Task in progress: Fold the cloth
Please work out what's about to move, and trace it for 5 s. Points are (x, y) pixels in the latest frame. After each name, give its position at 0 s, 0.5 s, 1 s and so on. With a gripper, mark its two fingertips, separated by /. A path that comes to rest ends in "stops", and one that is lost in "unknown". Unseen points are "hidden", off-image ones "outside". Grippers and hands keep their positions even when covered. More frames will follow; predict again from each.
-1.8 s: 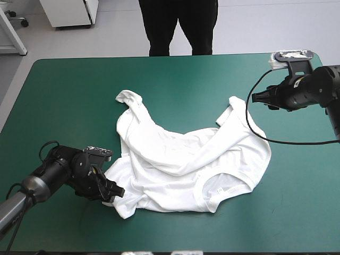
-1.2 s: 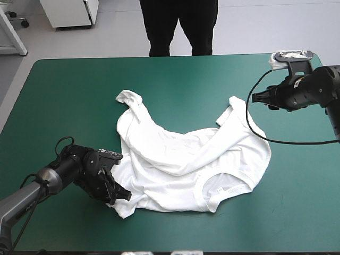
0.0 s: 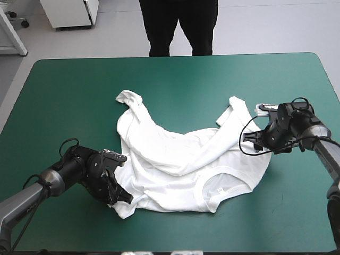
white T-shirt: (187, 162) (187, 161) (195, 148) (179, 98) (172, 89) (169, 112) (194, 142) (186, 143) (186, 148) stops
left gripper: (112, 205)/(110, 202) (113, 201)/(111, 199) (129, 140)/(127, 138) (91, 50)/(90, 47) (35, 8)/(33, 5) outside (95, 49)/(94, 46) (119, 67)/(118, 64) (126, 81)/(123, 78) (120, 93)/(116, 86) (89, 100)/(92, 86)
right gripper: (257, 151)/(260, 136) (263, 153)/(264, 150) (268, 129)/(268, 126) (290, 57)/(291, 53) (332, 13)/(333, 10) outside (289, 19)/(289, 16) (259, 52)/(260, 49) (244, 67)/(250, 65) (243, 80)/(253, 76) (255, 95)/(258, 80)

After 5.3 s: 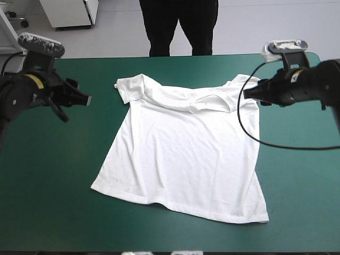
white T-shirt: (187, 150) (187, 150) (187, 150) (187, 150) (187, 150) (187, 150) (187, 148) (187, 145) (186, 134) (185, 111) (183, 88)
left gripper: (68, 105)/(76, 86) (81, 161)/(88, 144) (95, 189)/(97, 176) (102, 189)/(100, 184) (102, 189)/(100, 186) (102, 189)/(100, 186) (102, 184)/(101, 182) (102, 178)/(101, 176) (92, 150)/(91, 147) (66, 89)/(65, 86) (40, 28)/(39, 25)
right gripper: (263, 104)/(261, 83) (274, 152)/(271, 129) (278, 176)/(275, 153) (279, 176)/(276, 153) (272, 180)/(269, 157) (261, 205)/(259, 185) (260, 204)/(259, 190) (262, 196)/(261, 189) (272, 165)/(272, 162) (295, 99)/(295, 96) (318, 34)/(319, 31)

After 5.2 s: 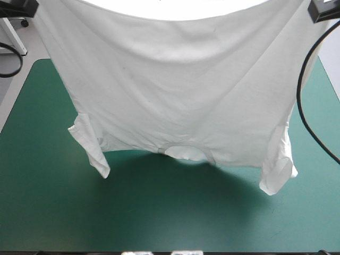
white T-shirt: (183, 80) (179, 60) (176, 40) (181, 49) (185, 79) (186, 105) (185, 127) (183, 148) (182, 154) stops
left gripper: (31, 5)/(30, 3) outside outside (109, 8)/(108, 5) (113, 75)/(112, 73) (110, 131)/(109, 128) (102, 171)/(101, 168) (92, 206)/(91, 204) (91, 218)/(93, 203) (79, 179)/(84, 160) (88, 156)/(86, 141)
right gripper: (327, 10)/(327, 6) outside outside (252, 3)/(252, 1) (247, 63)/(247, 60) (252, 129)/(253, 126) (261, 176)/(262, 174) (270, 213)/(271, 210) (270, 225)/(269, 208) (278, 177)/(276, 155) (275, 151)/(274, 130)

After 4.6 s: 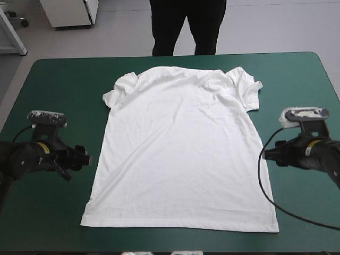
white T-shirt: (182, 155) (182, 155) (182, 155) (182, 155) (182, 155) (182, 155) (183, 153) (185, 148) (187, 143) (188, 118) (188, 90)
left gripper: (76, 169)/(81, 149) (91, 152)/(87, 139) (106, 136)/(93, 129) (115, 126)/(100, 124) (113, 126)/(106, 125) (113, 126)/(110, 126) (112, 123)/(109, 122) (109, 112)/(106, 111) (106, 102)/(104, 101) (92, 76)/(90, 74) (88, 51)/(87, 49)
right gripper: (280, 165)/(278, 143) (274, 148)/(273, 127) (269, 130)/(267, 111) (262, 118)/(264, 102) (255, 112)/(265, 106) (248, 112)/(262, 112) (246, 114)/(258, 113) (249, 105)/(257, 104) (252, 95)/(255, 94) (270, 73)/(272, 71) (278, 51)/(280, 49)

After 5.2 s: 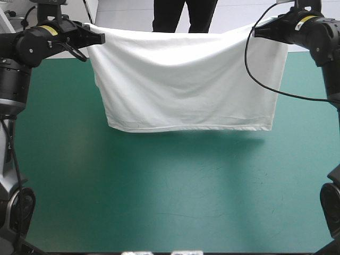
white T-shirt: (188, 79) (186, 55) (182, 104) (179, 130) (177, 145) stops
left gripper: (89, 41)/(88, 39) (95, 41)/(93, 39) (102, 117)/(101, 115) (96, 160)/(94, 159) (94, 177)/(88, 175) (96, 156)/(82, 155) (98, 135)/(75, 135) (100, 133)/(82, 134) (98, 133)/(93, 132) (112, 127)/(110, 126) (130, 129)/(127, 128)
right gripper: (279, 41)/(281, 39) (270, 42)/(271, 40) (253, 112)/(255, 111) (254, 154)/(256, 152) (257, 170)/(259, 165) (263, 152)/(263, 139) (270, 134)/(268, 113) (271, 130)/(269, 108) stops

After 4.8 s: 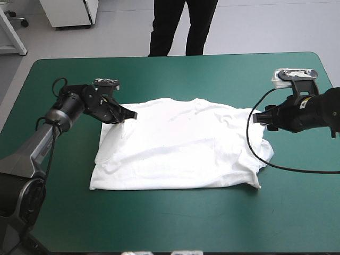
left gripper: (123, 123)/(121, 122) (142, 137)/(136, 136) (139, 119)/(130, 121) (109, 114)/(99, 116) (107, 115)/(97, 117) (106, 115)/(97, 117) (107, 115)/(98, 117) (108, 115)/(98, 117) (105, 124)/(96, 127) (101, 137)/(92, 140) (97, 151)/(88, 153)
right gripper: (270, 130)/(268, 108) (272, 130)/(270, 108) (274, 128)/(273, 107) (266, 125)/(273, 111) (257, 127)/(270, 124) (257, 130)/(263, 129) (241, 129)/(244, 128) (215, 127)/(218, 126) (212, 124)/(214, 120) (221, 122)/(221, 112) (229, 120)/(228, 104)

